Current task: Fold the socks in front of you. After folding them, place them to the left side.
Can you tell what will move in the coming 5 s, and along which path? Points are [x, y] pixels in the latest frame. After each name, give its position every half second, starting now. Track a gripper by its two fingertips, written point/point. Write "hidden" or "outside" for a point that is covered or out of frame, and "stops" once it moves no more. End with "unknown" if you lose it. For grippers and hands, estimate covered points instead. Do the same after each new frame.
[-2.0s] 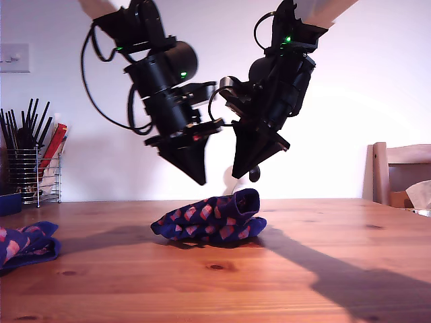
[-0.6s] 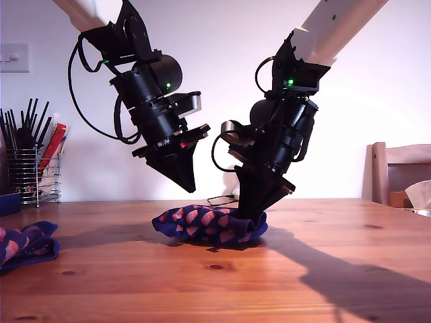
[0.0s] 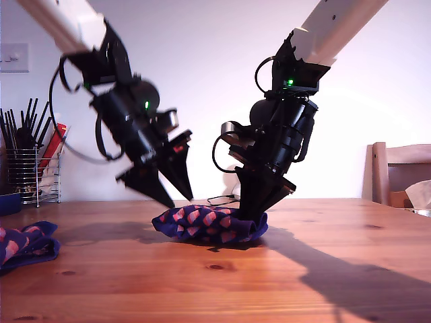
navy socks with pink pattern: [210, 225] [210, 226] [210, 227] [210, 228] [208, 228] [202, 230] [188, 235] [149, 225] [101, 214] [55, 206] [32, 200]
robot's left gripper: [176, 207]/[192, 200] [171, 234]/[196, 221] [179, 236]/[197, 225] [189, 233]/[191, 232] [186, 235]/[188, 234] [180, 237]/[181, 236] [164, 231]/[166, 230] [117, 195]/[119, 195] [89, 192]/[91, 192] [32, 167]/[34, 166] [3, 173]/[4, 172]
robot's right gripper: [240, 227]/[240, 228] [240, 228]/[240, 228] [240, 228]/[240, 228] [239, 227]/[239, 227] [230, 215]/[231, 215] [230, 188]/[231, 188] [239, 187]/[239, 188] [243, 187]/[243, 187] stops

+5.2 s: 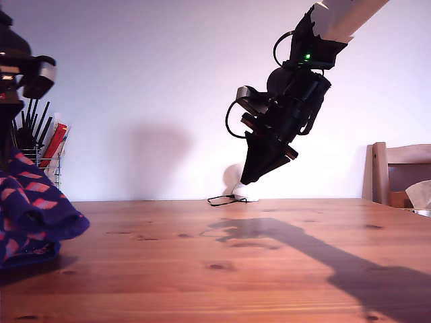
navy socks with pink pattern: [28, 199] [24, 221] [23, 215] [24, 219] [26, 223] [26, 223] [26, 223] [28, 224] [32, 227] [36, 229] [36, 229]
robot's left gripper: outside/[1, 173] outside outside outside/[0, 229] [1, 208]/[12, 208] [14, 199]/[26, 199] [86, 172]/[86, 172] [127, 144]/[127, 144] [151, 128]/[151, 128] [151, 120]/[151, 120] [148, 96]/[148, 96]
robot's right gripper: [242, 185]/[242, 185] [241, 184]/[241, 184] [237, 185]/[238, 185] [237, 185]/[237, 185] [237, 185]/[237, 185] [237, 185]/[237, 185] [228, 182]/[228, 182] [209, 171]/[209, 171] [209, 167]/[210, 168] [216, 127]/[217, 127] [214, 125]/[214, 125]

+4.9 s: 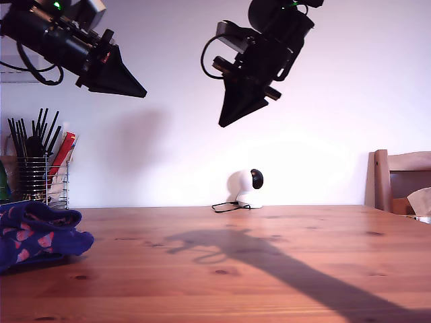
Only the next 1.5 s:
robot's left gripper: [147, 93]/[147, 93] [149, 96]/[149, 96] [147, 52]/[148, 52] [156, 4]/[157, 4]
robot's right gripper: [219, 126]/[219, 126] [224, 120]/[224, 120] [272, 77]/[273, 78] [307, 23]/[308, 23]

